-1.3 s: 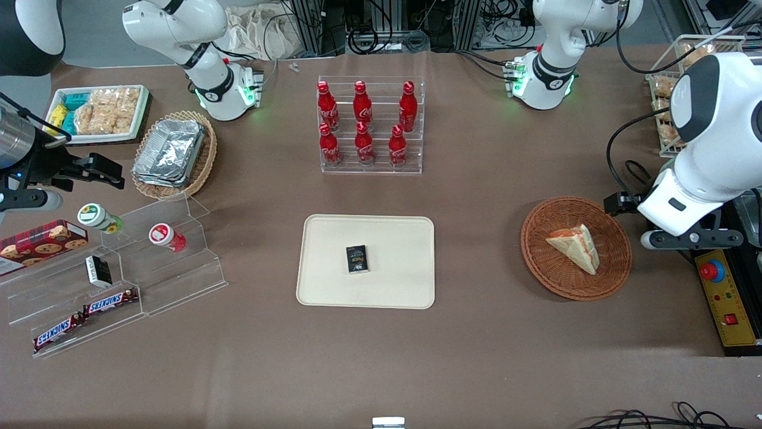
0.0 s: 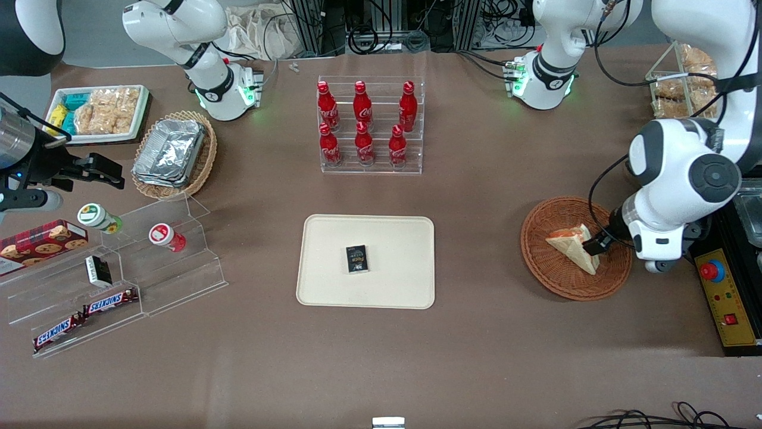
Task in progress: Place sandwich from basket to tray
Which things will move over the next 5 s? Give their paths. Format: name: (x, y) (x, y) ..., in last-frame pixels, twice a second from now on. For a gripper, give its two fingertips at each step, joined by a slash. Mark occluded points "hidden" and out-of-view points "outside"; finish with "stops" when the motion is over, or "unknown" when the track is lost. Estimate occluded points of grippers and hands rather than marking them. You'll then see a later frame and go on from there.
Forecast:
wrapped triangular sandwich: (575, 247) (575, 247) (575, 247) (575, 247) (575, 247) (549, 242) (511, 236) hidden hidden hidden hidden
gripper: (592, 251)/(615, 226) (579, 247)/(598, 222) (577, 249)/(595, 224) (575, 256)/(587, 232) (577, 254)/(582, 243) (592, 249)/(597, 243) (541, 238)/(549, 235) (435, 241)/(443, 240) (408, 252)/(415, 252) (414, 260)/(421, 260) (408, 266)/(430, 267)

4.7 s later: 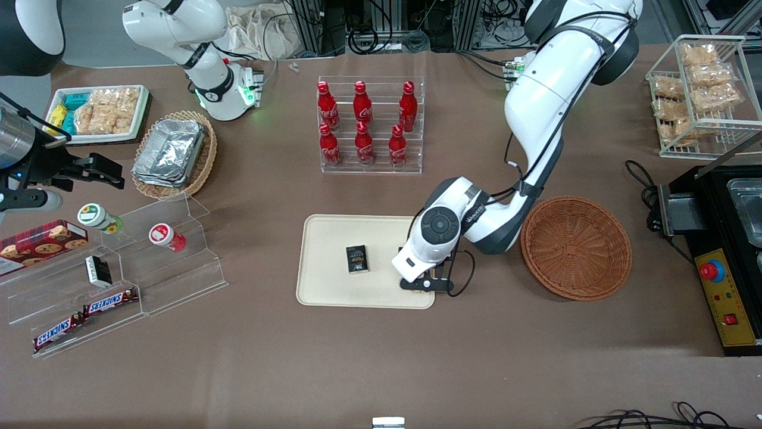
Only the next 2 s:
gripper: (416, 264)/(425, 264) (404, 269)/(434, 270) (448, 266)/(486, 262) (517, 216)/(559, 212) (596, 198)/(641, 195)

